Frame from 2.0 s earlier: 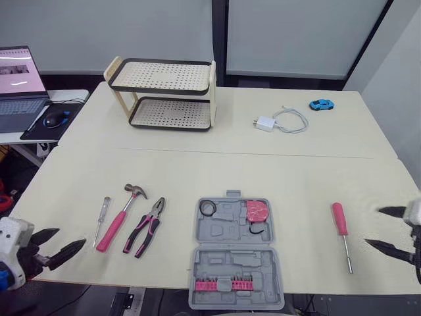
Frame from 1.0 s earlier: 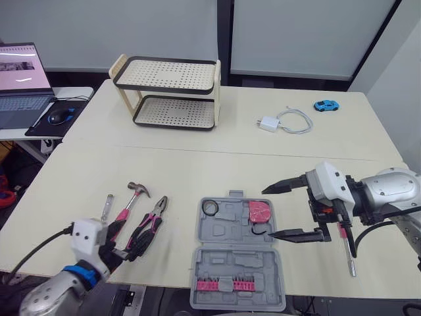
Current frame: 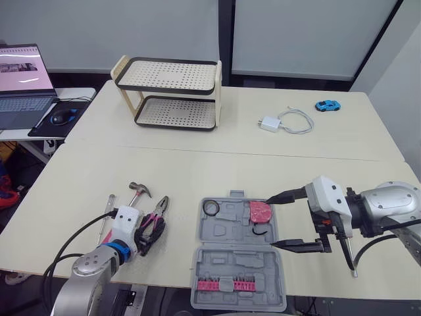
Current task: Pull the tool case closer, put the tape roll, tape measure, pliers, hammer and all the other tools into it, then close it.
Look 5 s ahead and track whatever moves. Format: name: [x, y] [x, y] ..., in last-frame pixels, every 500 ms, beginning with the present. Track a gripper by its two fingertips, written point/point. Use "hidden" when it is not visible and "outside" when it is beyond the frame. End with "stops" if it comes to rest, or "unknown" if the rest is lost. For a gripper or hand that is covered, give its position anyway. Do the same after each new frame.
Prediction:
pink and black pliers: [150, 226] [151, 227] [191, 221] [224, 217] [224, 219] [222, 220] [224, 221] [229, 223] [231, 226] [230, 228] [228, 230]
left gripper: [147, 221]/[164, 223] [151, 218]/[165, 226] [193, 212]/[200, 225] [227, 208]/[229, 225] [228, 210]/[229, 227] [227, 211]/[228, 228] [214, 212]/[214, 233] [185, 215]/[181, 248] [174, 214]/[170, 252] [177, 211]/[173, 248] [179, 207]/[176, 245]
right gripper: [265, 202]/[270, 244] [268, 200]/[271, 240] [266, 202]/[264, 240] [259, 202]/[253, 239] [237, 205]/[233, 232] [235, 211]/[233, 225] [237, 214]/[236, 225] [245, 218]/[245, 226] [247, 222]/[246, 228] [245, 224]/[244, 232] [242, 227]/[241, 235]

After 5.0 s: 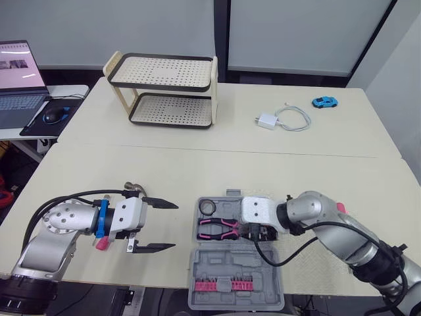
pink and black pliers: [228, 230] [227, 229] [227, 228] [227, 228] [227, 228] [227, 228] [227, 228] [227, 228] [230, 224] [231, 216] [231, 211]
grey tool case: [236, 253] [236, 253] [236, 253] [236, 253] [236, 253] [236, 253] [236, 253] [236, 252] [234, 248] [235, 239] [236, 232]
left gripper: [179, 207]/[176, 245] [179, 207]/[176, 244] [178, 209]/[176, 246] [170, 207]/[171, 242] [157, 213]/[161, 245] [170, 243]/[170, 255] [189, 247]/[189, 249] [199, 242]/[199, 244] [201, 235]/[201, 237] [203, 226]/[203, 228] [204, 221]/[204, 223]
right gripper: [242, 227]/[241, 235] [233, 226]/[233, 232] [228, 226]/[228, 230] [226, 226]/[226, 230] [239, 198]/[239, 200] [291, 229]/[291, 231] [280, 246]/[280, 248] [272, 242]/[272, 244] [270, 241]/[270, 243] [269, 233]/[269, 235] [267, 225]/[267, 227]

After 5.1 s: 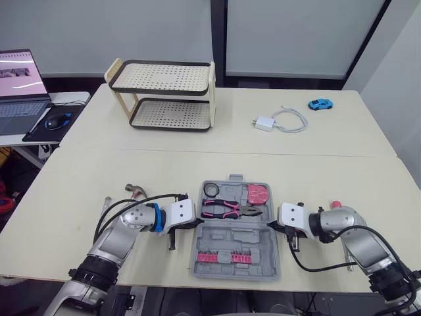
left gripper: [204, 220]/[204, 222] [204, 215]/[204, 217] [205, 215]/[205, 217] [151, 207]/[152, 209] [98, 198]/[99, 200] [28, 244]/[55, 248] [33, 244]/[61, 247] [37, 244]/[66, 247] [51, 234]/[80, 236] [78, 217]/[105, 218] [99, 208]/[116, 208]
right gripper: [267, 224]/[267, 226] [266, 219]/[266, 221] [267, 219]/[267, 221] [309, 214]/[309, 216] [351, 209]/[351, 211] [389, 230]/[384, 244] [344, 208]/[342, 233] [299, 186]/[300, 222] [257, 179]/[262, 220] [257, 184]/[262, 224] [257, 187]/[262, 227]

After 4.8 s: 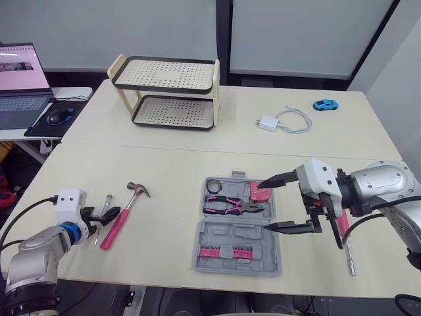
clear tester screwdriver: [102, 219] [101, 220] [107, 226] [147, 226] [170, 226] [169, 227] [168, 229] [167, 230] [165, 232] [163, 234] [161, 220]
left gripper: [94, 207]/[120, 207] [105, 209]/[109, 210] [114, 213]/[118, 214] [152, 214]/[156, 216] [170, 214]/[177, 218] [160, 210]/[171, 222] [149, 206]/[166, 226] [149, 207]/[165, 225] [156, 212]/[167, 220] [163, 216]/[168, 216] [161, 210]/[166, 209]
right gripper: [257, 187]/[262, 227] [259, 186]/[263, 226] [262, 182]/[264, 223] [264, 187]/[268, 227] [265, 189]/[270, 229] [265, 189]/[269, 228] [266, 188]/[269, 228] [263, 191]/[265, 231] [258, 197]/[258, 236] [253, 202]/[251, 242] [252, 203]/[250, 243]

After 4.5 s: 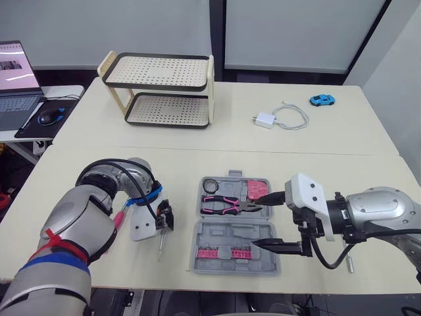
clear tester screwdriver: [163, 234] [161, 220] [159, 207] [159, 203] [160, 206] [161, 209] [166, 211] [172, 212] [173, 212] [174, 211] [177, 210]
left gripper: [163, 216]/[168, 216] [161, 210]/[166, 209] [158, 203]/[163, 202] [158, 202]/[163, 201] [159, 205]/[164, 205] [161, 207]/[165, 209] [162, 209]/[171, 213] [164, 210]/[180, 217] [165, 207]/[183, 217] [166, 206]/[183, 215] [177, 207]/[180, 211]
right gripper: [253, 202]/[251, 242] [252, 203]/[250, 243] [250, 203]/[248, 243] [248, 203]/[246, 243] [246, 202]/[244, 241] [244, 202]/[242, 240] [243, 199]/[240, 236] [243, 195]/[239, 232] [243, 194]/[239, 230] [243, 192]/[238, 229] [250, 195]/[245, 231]

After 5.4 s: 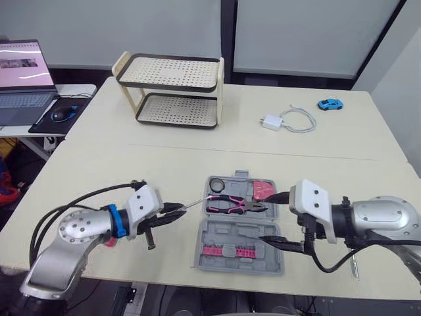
clear tester screwdriver: [186, 207] [210, 218] [229, 226] stops
left gripper: [184, 205]/[186, 211] [210, 216]/[211, 221] [230, 224]/[231, 228] [231, 221]/[232, 227] [231, 218]/[233, 231] [231, 215]/[233, 235] [231, 219]/[232, 232] [231, 224]/[231, 227] [230, 224]/[230, 226] [192, 206]/[192, 209] [105, 214]/[114, 218]
right gripper: [262, 200]/[258, 238] [272, 208]/[267, 245] [279, 214]/[275, 250] [279, 213]/[274, 249] [279, 214]/[274, 250] [278, 215]/[274, 251] [278, 215]/[273, 250] [278, 214]/[272, 249] [278, 213]/[271, 248] [296, 200]/[285, 234] [351, 213]/[335, 242]

